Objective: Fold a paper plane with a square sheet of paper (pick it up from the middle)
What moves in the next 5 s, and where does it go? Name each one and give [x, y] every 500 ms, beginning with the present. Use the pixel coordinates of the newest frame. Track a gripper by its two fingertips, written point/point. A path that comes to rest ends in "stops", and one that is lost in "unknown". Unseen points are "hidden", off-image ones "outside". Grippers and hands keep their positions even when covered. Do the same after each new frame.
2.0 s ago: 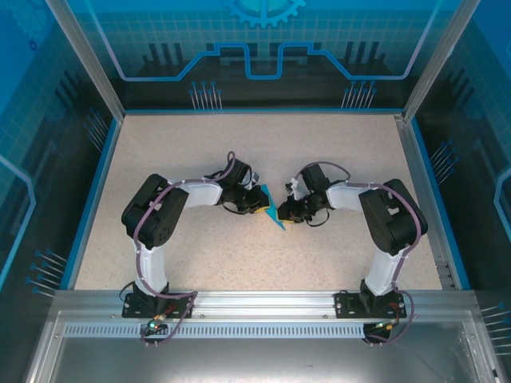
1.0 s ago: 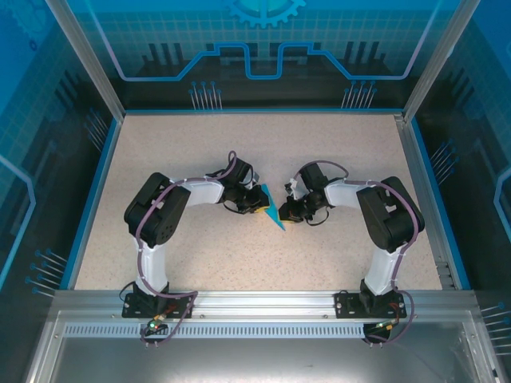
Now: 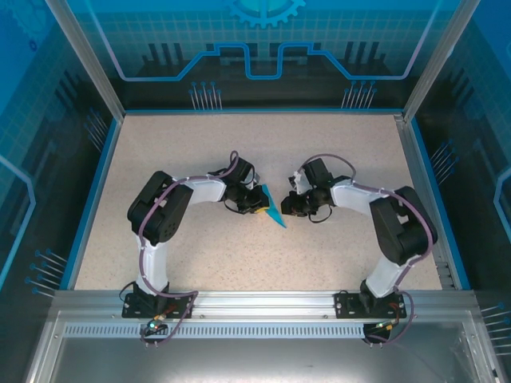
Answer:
robot's right gripper: [281, 212]/[284, 213] [268, 212]/[270, 212] [273, 220]/[275, 220] [275, 221]/[276, 221] [280, 224]/[281, 224] [284, 229]/[285, 229] [284, 229]/[285, 229] [277, 221]/[278, 221] [278, 225]/[279, 225] [285, 233]/[286, 233] [274, 215]/[275, 215]

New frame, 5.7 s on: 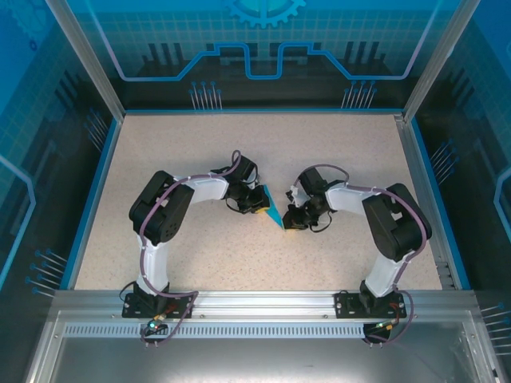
robot's left gripper: [266, 209]/[267, 208] [266, 209]/[268, 208] [266, 209]/[268, 208] [259, 197]/[262, 196] [255, 192]/[257, 191] [252, 193]/[254, 192] [244, 181]/[248, 180] [269, 204]/[271, 203] [268, 210]/[269, 209] [260, 203]/[261, 202] [255, 198]/[256, 198]
robot's right gripper: [284, 228]/[285, 228] [271, 213]/[272, 213] [275, 218]/[276, 218] stops

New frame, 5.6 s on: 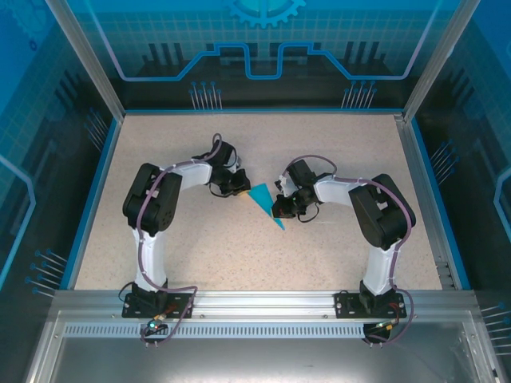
robot's left gripper: [247, 190]/[248, 190] [239, 185]/[240, 184] [259, 190]/[260, 190] [259, 199]/[261, 198] [260, 198]/[262, 198] [260, 199]/[262, 198] [260, 195]/[266, 193] [262, 194]/[279, 191] [261, 199]/[274, 196] [262, 203]/[270, 202] [260, 206]/[269, 204]
robot's right gripper: [275, 219]/[275, 219] [275, 219]/[275, 219] [274, 218]/[274, 218] [271, 215]/[271, 215] [267, 215]/[267, 215] [281, 230]/[281, 230] [287, 214]/[295, 214] [299, 213]/[321, 215] [305, 211]/[329, 213] stops

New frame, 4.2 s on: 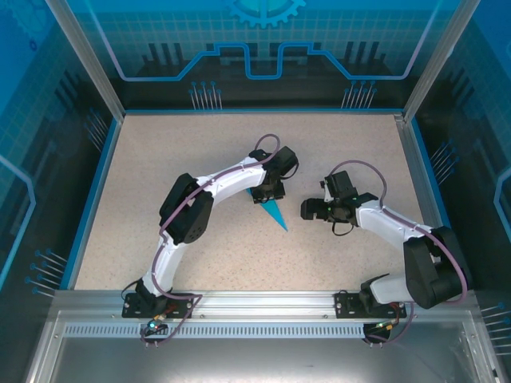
blue folded paper plane: [268, 203] [268, 203] [267, 203] [269, 199] [280, 181] [300, 190] [293, 200] [291, 202] stops
robot's left gripper: [260, 200]/[272, 198] [261, 205]/[267, 204] [261, 208]/[270, 206] [265, 204]/[265, 204] [272, 185]/[273, 185] [290, 193]/[290, 193] [284, 203]/[284, 203] [281, 205]/[281, 205] [281, 205]/[281, 205] [280, 206]/[281, 206] [277, 209]/[279, 207]
robot's right gripper: [306, 211]/[330, 213] [307, 214]/[331, 216] [307, 214]/[330, 216] [307, 213]/[331, 216] [316, 203]/[338, 210] [310, 199]/[324, 204] [294, 201]/[302, 204] [288, 202]/[297, 205] [286, 207]/[297, 209] [284, 213]/[295, 215] [286, 215]/[296, 215]

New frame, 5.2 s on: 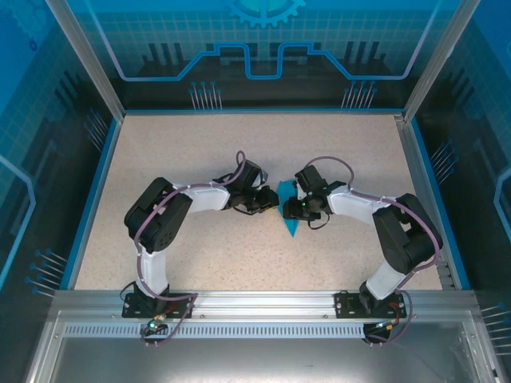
blue folded paper plane: [289, 203] [289, 203] [291, 204] [291, 203] [292, 202] [291, 202] [289, 201] [276, 179] [270, 170] stops
robot's left gripper: [275, 206]/[278, 205] [276, 205]/[278, 204] [275, 206]/[278, 205] [274, 208]/[278, 206] [270, 208]/[277, 205] [248, 203]/[261, 197] [227, 209]/[249, 198] [199, 208]/[222, 194] [190, 212]/[214, 197] [190, 213]/[214, 199] [185, 198]/[210, 185]
robot's right gripper: [286, 215]/[296, 215] [283, 213]/[295, 214] [289, 215]/[297, 216] [292, 214]/[298, 214] [294, 211]/[296, 211] [291, 212]/[295, 212] [291, 213]/[294, 213] [280, 186]/[281, 186] [269, 179]/[270, 179] [268, 181]/[273, 180] [273, 147]/[296, 147]

